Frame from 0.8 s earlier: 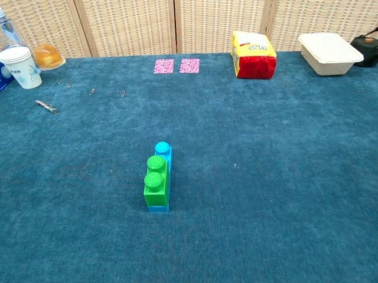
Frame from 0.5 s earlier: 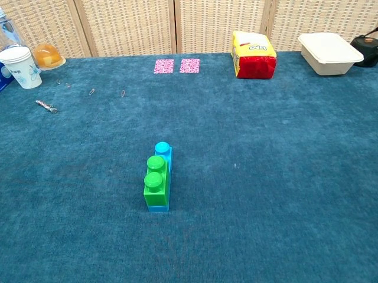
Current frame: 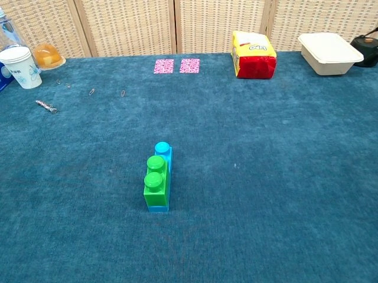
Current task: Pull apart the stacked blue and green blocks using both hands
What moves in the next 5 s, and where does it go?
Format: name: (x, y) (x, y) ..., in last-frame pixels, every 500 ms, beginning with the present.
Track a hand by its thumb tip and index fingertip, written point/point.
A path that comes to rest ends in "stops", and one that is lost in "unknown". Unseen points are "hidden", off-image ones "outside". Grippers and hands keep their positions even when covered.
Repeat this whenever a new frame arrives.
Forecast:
long blue block: (161, 179) (161, 179) (161, 179) (161, 179) (161, 179) (163, 174) (170, 140) (182, 101) (199, 71) (240, 57) (276, 70)
green block: (156, 182) (156, 182) (156, 182) (156, 182) (155, 182) (159, 179) (177, 154) (194, 122) (212, 92) (253, 79) (285, 92)
left robot hand: outside outside outside (132, 153)/(174, 133) (151, 165)/(184, 150) (151, 164)/(171, 151) (154, 133)/(171, 120) (169, 102)/(185, 86) (192, 73)/(206, 52) (237, 59)/(246, 29) (278, 73)/(280, 44)
right robot hand: outside outside outside outside outside outside outside outside outside (367, 121)/(341, 75) (330, 111)/(312, 67)

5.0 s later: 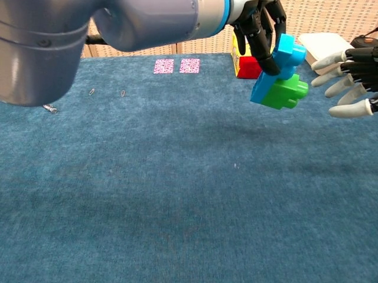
long blue block: (276, 70) (285, 62) (286, 65) (290, 69) (292, 70) (292, 70) (265, 65) (205, 68) (196, 103) (223, 150) (229, 160)
green block: (285, 92) (289, 84) (291, 88) (295, 91) (298, 90) (303, 88) (321, 93) (330, 141) (334, 142) stops
left robot hand: (278, 73)/(280, 44) (288, 65)/(287, 39) (292, 68)/(289, 43) (297, 72)/(293, 47) (297, 73)/(294, 48) (295, 73)/(291, 48) (266, 68)/(264, 44) (203, 73)/(205, 47) (192, 109)/(198, 84) (185, 116)/(214, 61) outside
right robot hand: (330, 111)/(312, 67) (308, 118)/(303, 74) (301, 112)/(303, 74) (296, 106)/(305, 73) (296, 100)/(307, 72) (298, 94)/(311, 69) (317, 98)/(325, 75) (329, 139)/(319, 119) (349, 115)/(334, 87) (365, 100)/(349, 70) outside

